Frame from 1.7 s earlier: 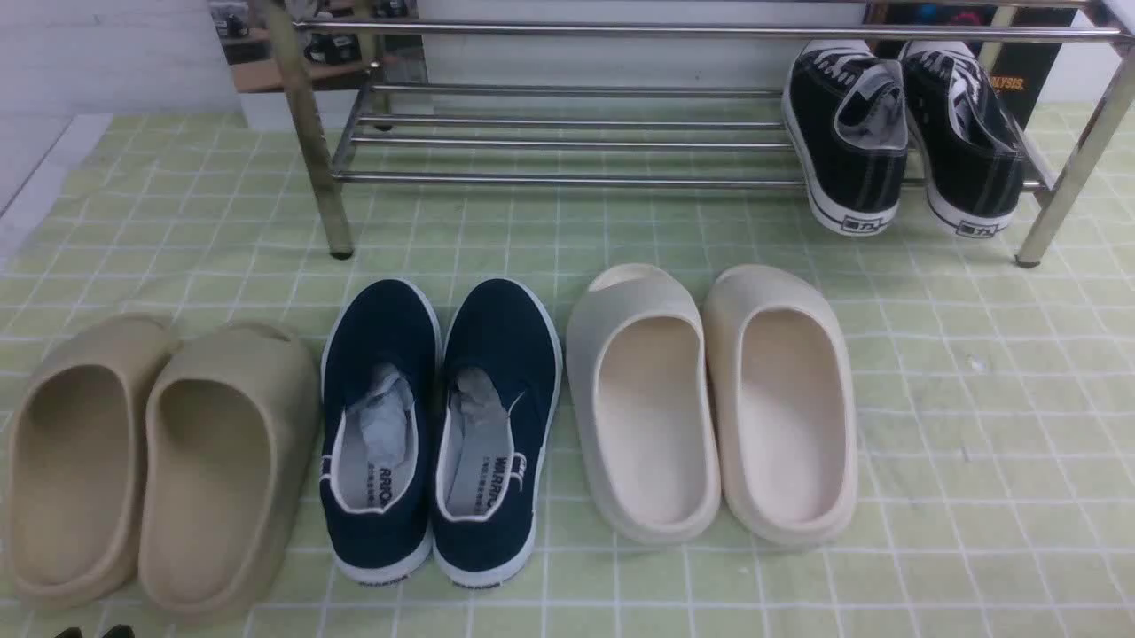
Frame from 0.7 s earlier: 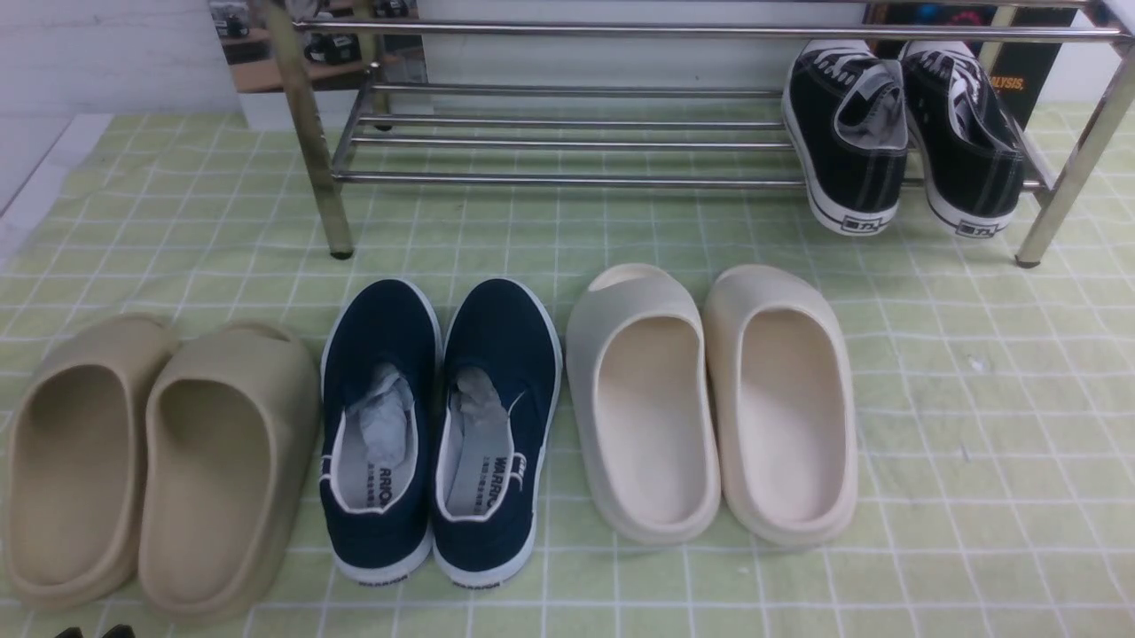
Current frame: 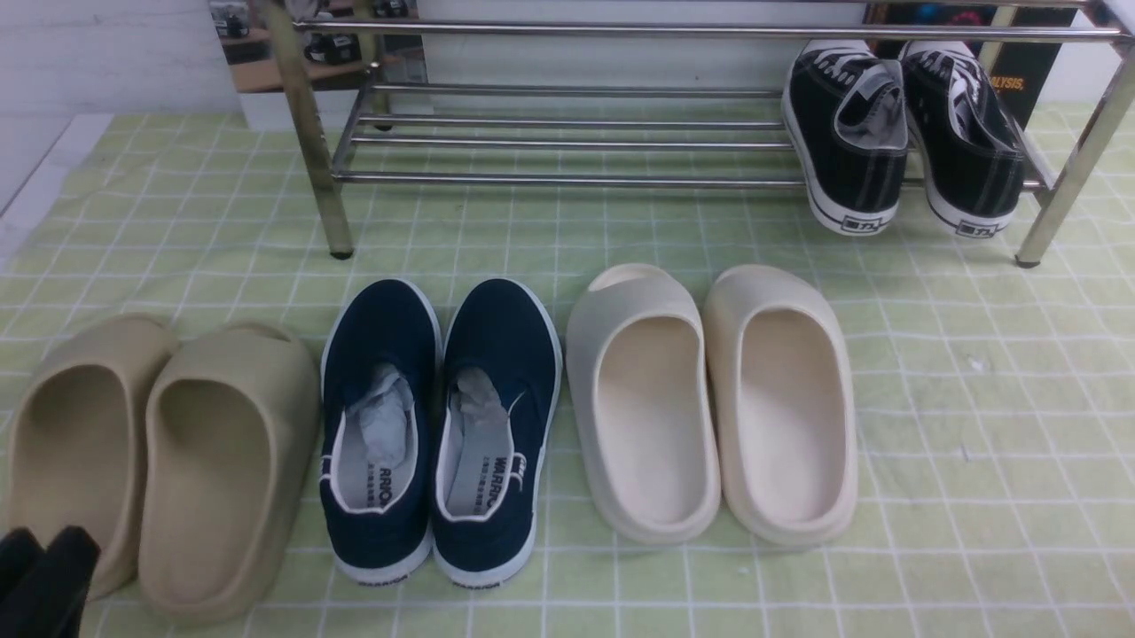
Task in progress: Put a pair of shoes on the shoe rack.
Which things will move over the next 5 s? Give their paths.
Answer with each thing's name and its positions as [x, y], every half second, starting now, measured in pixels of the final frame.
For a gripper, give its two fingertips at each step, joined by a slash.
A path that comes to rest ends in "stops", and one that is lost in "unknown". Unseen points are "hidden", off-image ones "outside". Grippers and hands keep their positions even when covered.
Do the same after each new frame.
navy slip-on shoe: [380, 431] [380, 431] [380, 431] [377, 411] [373, 379] [369, 347] [418, 259] [468, 172] [488, 137] stops
robot's left gripper: [35, 555]/[84, 554] outside [27, 330]/[27, 330] [321, 491]/[321, 491] [333, 474]/[389, 459] [328, 392]/[332, 391] [436, 208]/[439, 208] [459, 147]/[469, 145] [425, 115]/[468, 110] [358, 97]/[398, 93] [387, 433]/[438, 422]

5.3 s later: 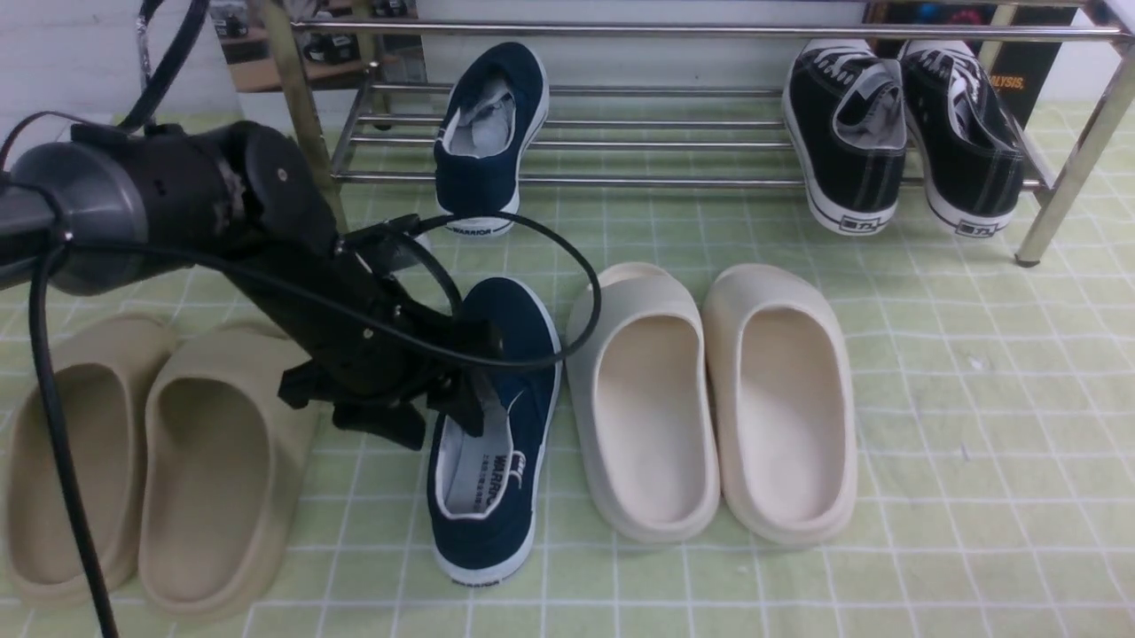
navy slip-on shoe: [493, 431] [499, 394] [513, 303] [568, 226] [584, 185] [599, 144] [605, 127] [599, 151] [599, 150] [599, 147] [598, 131]
robot's left gripper: [435, 437]/[488, 422] [447, 441]/[448, 441] [480, 296]/[481, 296] [570, 187]/[571, 186] [607, 204]/[608, 203] [601, 157]/[602, 156] [588, 129]/[605, 121] [583, 86]/[624, 70] [553, 92]/[553, 92] [630, 242]/[630, 242] [631, 199]/[631, 199]

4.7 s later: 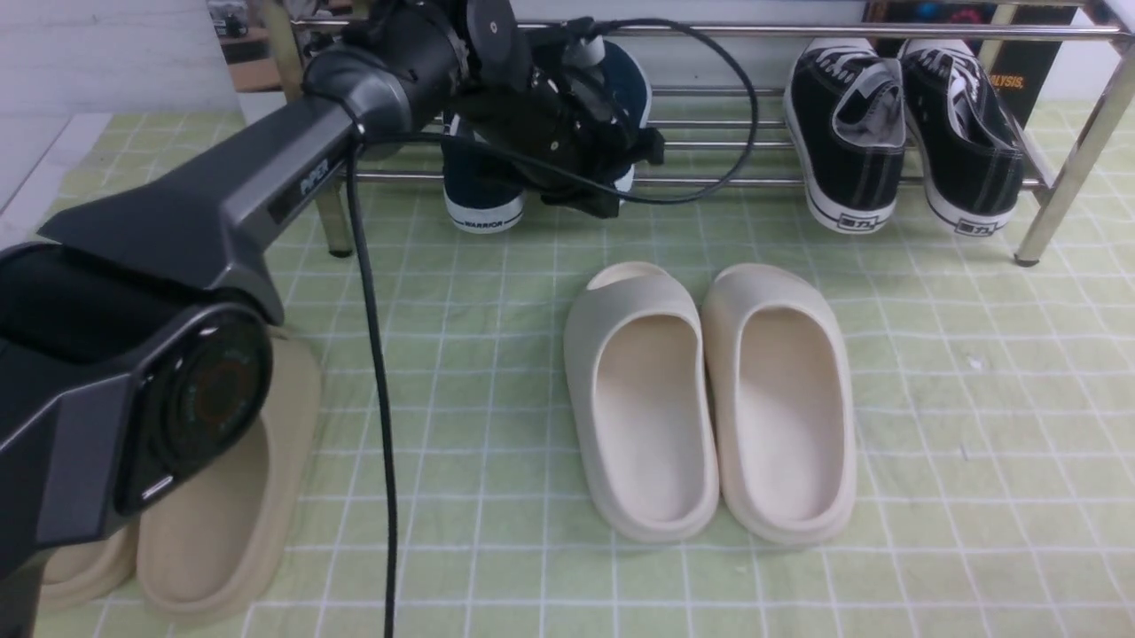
robot's left gripper: [630, 199]/[630, 199] [586, 221]/[586, 221] [518, 213]/[518, 213] [453, 46]/[453, 46] outside [239, 366]/[239, 366] [245, 556]/[245, 556] [112, 636]/[112, 636] outside stops

